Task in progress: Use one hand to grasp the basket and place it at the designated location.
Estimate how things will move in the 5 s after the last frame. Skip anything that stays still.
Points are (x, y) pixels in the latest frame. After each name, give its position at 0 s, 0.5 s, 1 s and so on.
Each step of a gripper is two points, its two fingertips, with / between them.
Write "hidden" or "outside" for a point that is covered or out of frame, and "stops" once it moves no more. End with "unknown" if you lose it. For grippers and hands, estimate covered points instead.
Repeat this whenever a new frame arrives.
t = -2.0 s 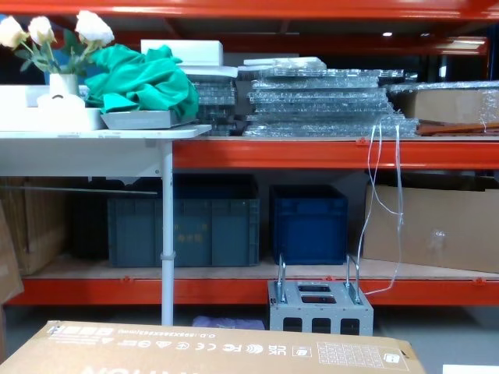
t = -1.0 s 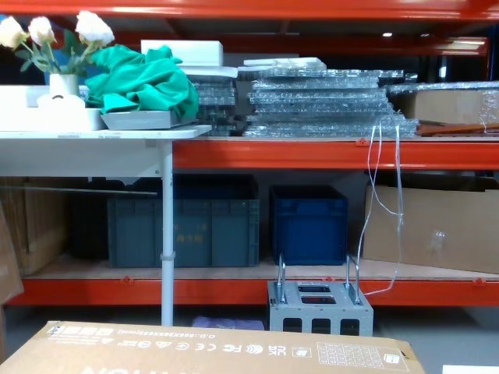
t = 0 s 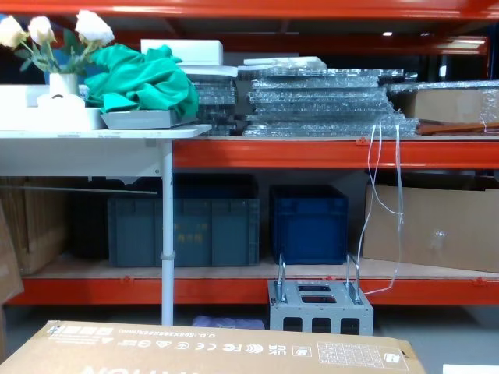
clear plastic basket with brown handle: hidden hidden hidden hidden hidden hidden hidden hidden hidden (496, 147) (484, 185)

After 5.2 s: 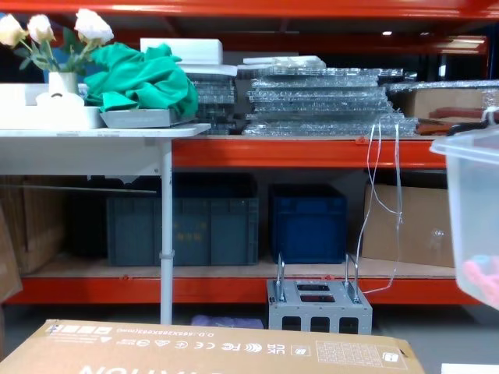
clear plastic basket with brown handle: (476, 210) (434, 226) (400, 242) (373, 256) (344, 265) (318, 275) (293, 286) (282, 302) (282, 320) (283, 335) (285, 345)
black two-finger gripper: outside outside (439, 169)/(451, 166) (397, 179)/(407, 176) (352, 191)/(360, 188) (321, 212)/(327, 208) (289, 232)/(293, 229) (276, 265)/(280, 261) (276, 302)/(279, 297) (278, 335)/(281, 329) (282, 362)/(284, 357)

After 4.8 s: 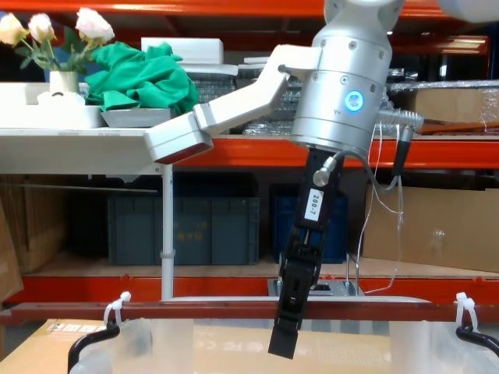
black two-finger gripper: (281, 355)/(283, 349) (283, 371)/(286, 370) (288, 372)/(290, 372) (288, 372)/(290, 372) (291, 372)/(290, 372) (291, 372)/(290, 372) (292, 372)/(291, 370) (296, 367)/(295, 344) (290, 328)/(291, 299) (288, 277)/(289, 255) (289, 276)/(290, 254)

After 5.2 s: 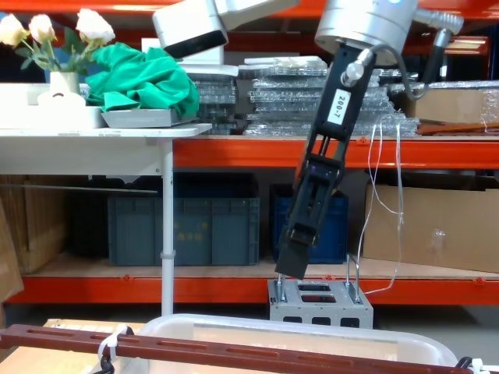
black two-finger gripper: (289, 275)/(290, 253) (289, 297)/(290, 272) (288, 324)/(289, 295) (292, 352)/(291, 319) (293, 367)/(291, 335) (292, 372)/(288, 347) (296, 372)/(291, 361) (299, 372)/(294, 372) stops

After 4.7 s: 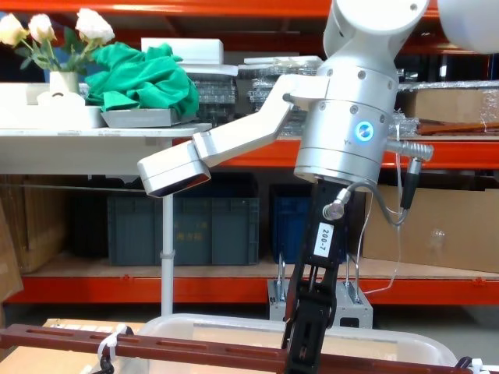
clear plastic basket with brown handle: (284, 352) (279, 355) (281, 353) (286, 329) (295, 303) (309, 282) (332, 269) (361, 256) (399, 247) (429, 252) (453, 259)
black two-finger gripper: (299, 372)/(296, 372) (296, 372)/(296, 372) (299, 372)/(298, 372) (298, 331)/(299, 327) (300, 277)/(302, 272) (313, 229)/(316, 225) (341, 206)/(345, 203) (390, 190)/(397, 186) (462, 184)/(472, 180) outside outside

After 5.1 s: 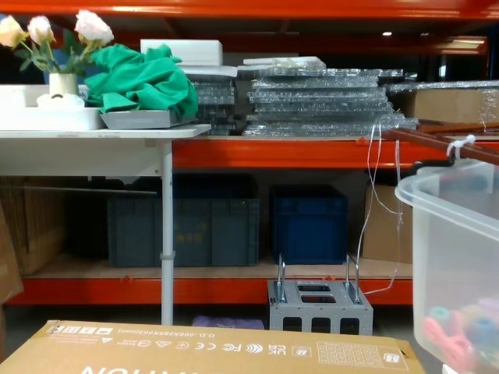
clear plastic basket with brown handle: (458, 261) (476, 266) (488, 263) hidden hidden hidden hidden hidden hidden hidden hidden

